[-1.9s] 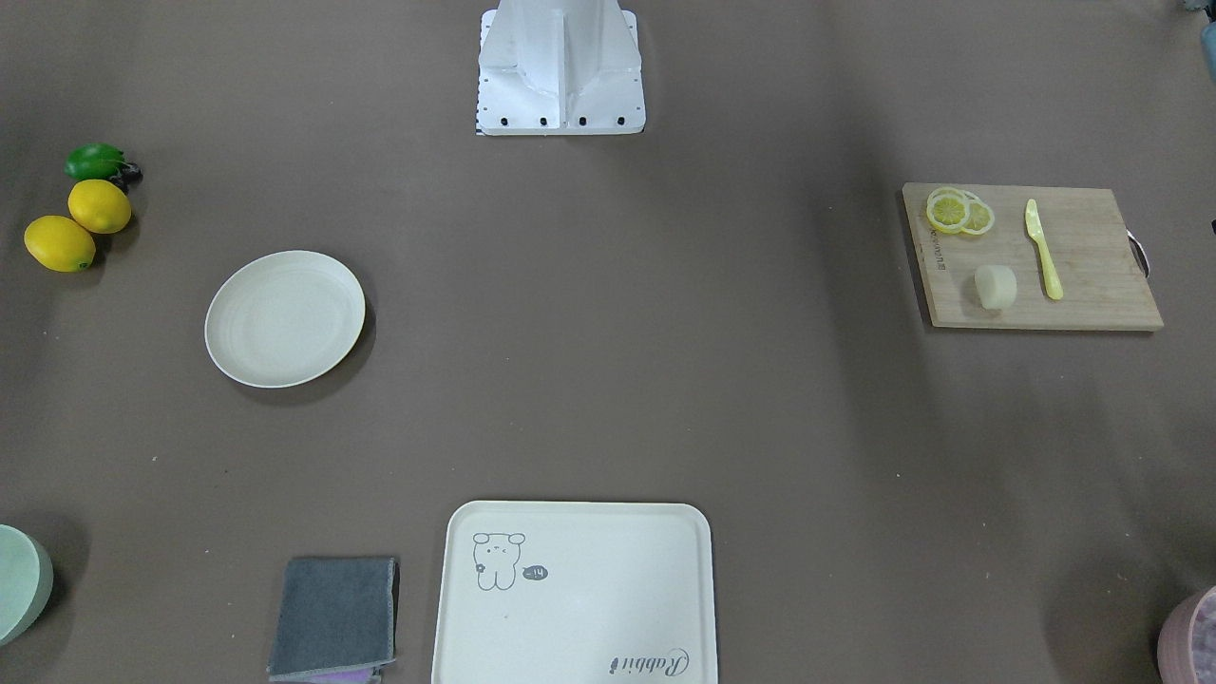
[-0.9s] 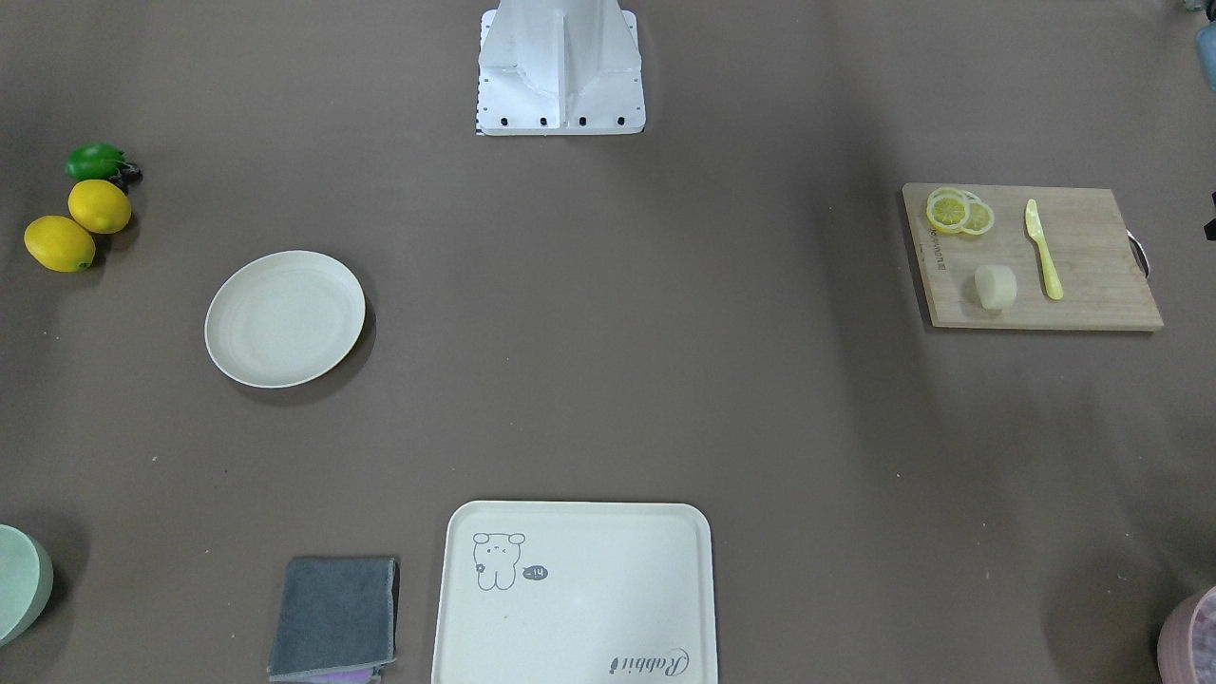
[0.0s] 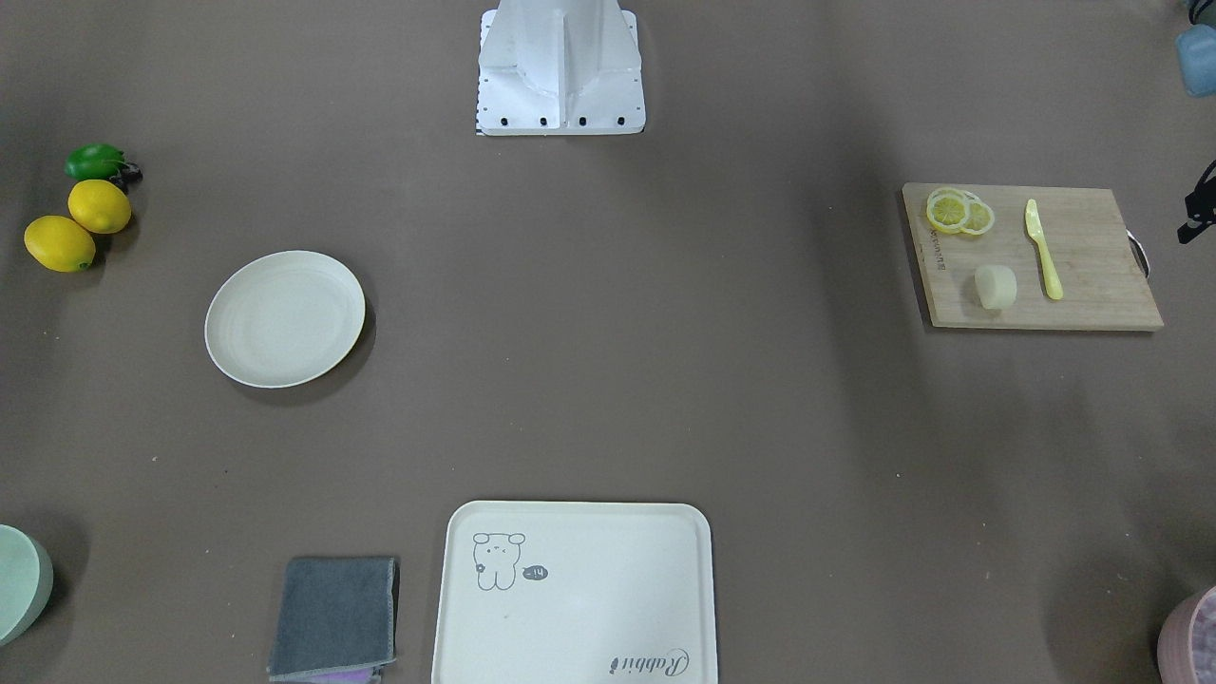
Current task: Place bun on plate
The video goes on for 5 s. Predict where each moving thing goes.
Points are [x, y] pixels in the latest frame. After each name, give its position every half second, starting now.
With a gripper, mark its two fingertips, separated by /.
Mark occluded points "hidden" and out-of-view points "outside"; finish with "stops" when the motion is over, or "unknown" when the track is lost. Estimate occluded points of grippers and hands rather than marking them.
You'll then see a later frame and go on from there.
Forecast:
round white plate: [285, 319] [285, 319] [285, 319] [284, 322] [284, 324] [288, 327] [346, 328] [436, 312] [544, 285] [562, 285] [572, 287]
robot's left gripper: outside/[1185, 239] outside/[1169, 238] outside/[1153, 243] [1208, 266]/[1138, 244] [1208, 266]/[1138, 245] [1210, 267]/[1138, 246] [1209, 271]/[1138, 251] [1173, 285]/[1104, 268] [1087, 295]/[1023, 284] [1015, 289]/[955, 285] [1026, 276]/[966, 275]
robot's right gripper: outside outside [74, 292]/[9, 303] [191, 314]/[133, 320] [228, 327]/[183, 331] [219, 331]/[215, 332] [254, 329]/[251, 330] [391, 304]/[388, 304] [483, 281]/[480, 281] [510, 279]/[507, 279] [517, 280]/[511, 281]

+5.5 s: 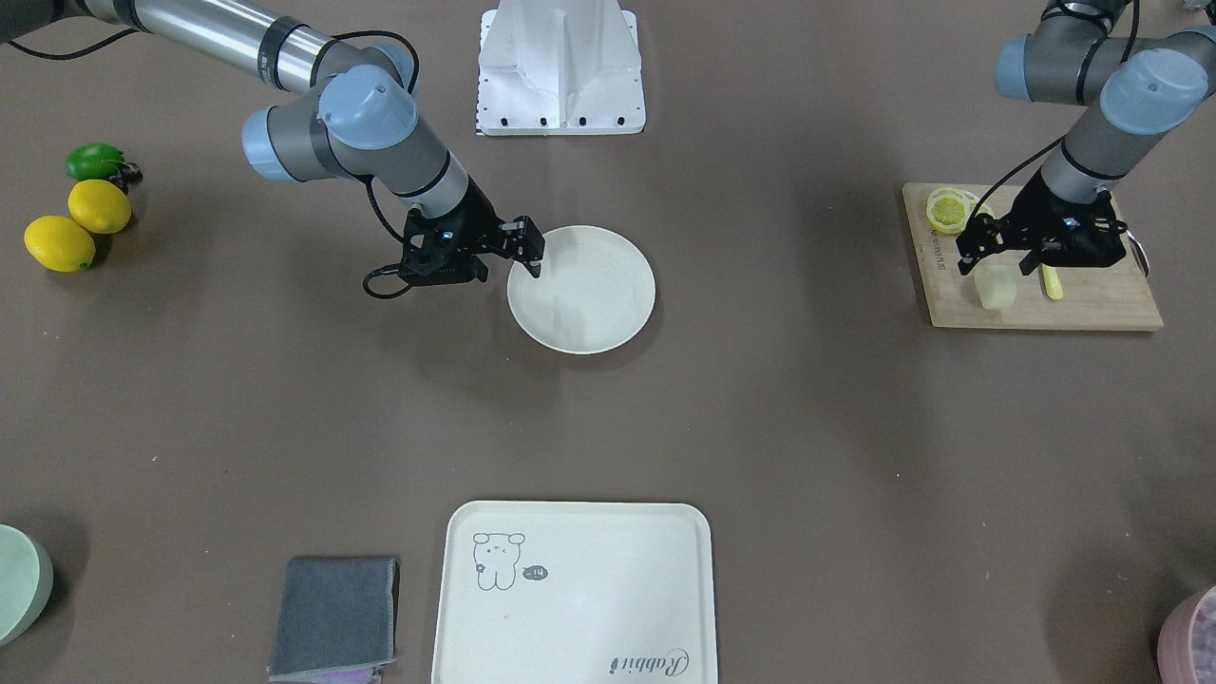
small pale bun: [996, 287] [996, 288] [976, 290] [904, 295] [801, 292] [621, 271] [596, 285] [580, 295] stops
robot's left gripper: [1022, 271]/[965, 270] [1016, 279]/[970, 278] [988, 281]/[981, 280] [949, 288]/[942, 287] [787, 280]/[780, 279] [619, 264]/[612, 264] [577, 289]/[571, 289] [590, 271]/[544, 270] [681, 244]/[611, 238] [925, 275]/[849, 261] [1180, 279]/[1096, 265]
robot's right gripper: [538, 274]/[490, 278] [542, 269]/[484, 273] [534, 273]/[476, 277] [418, 305]/[358, 307] [225, 340]/[160, 353] [88, 353]/[18, 371] [37, 342]/outside [30, 338]/outside [10, 339]/outside outside outside

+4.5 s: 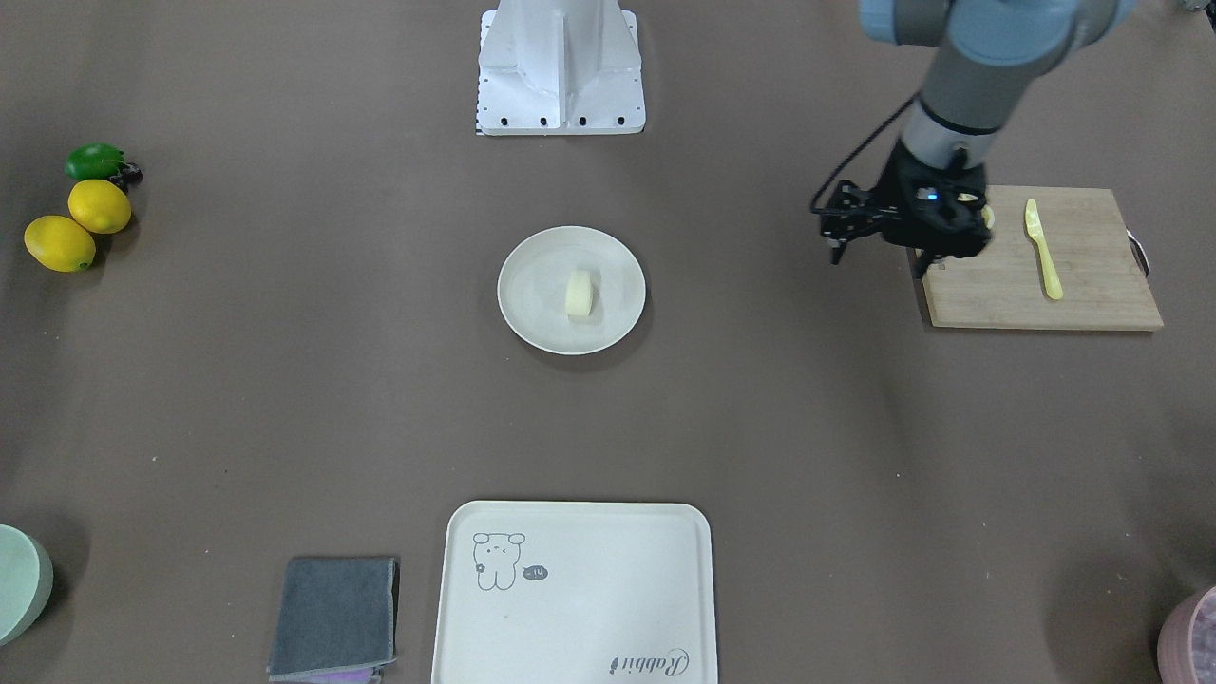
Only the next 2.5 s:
robot's left gripper: [910, 274]/[835, 260] [1169, 280]/[1086, 265] outside/[1156, 261] outside/[1177, 264] outside/[1191, 259] outside/[1192, 258]

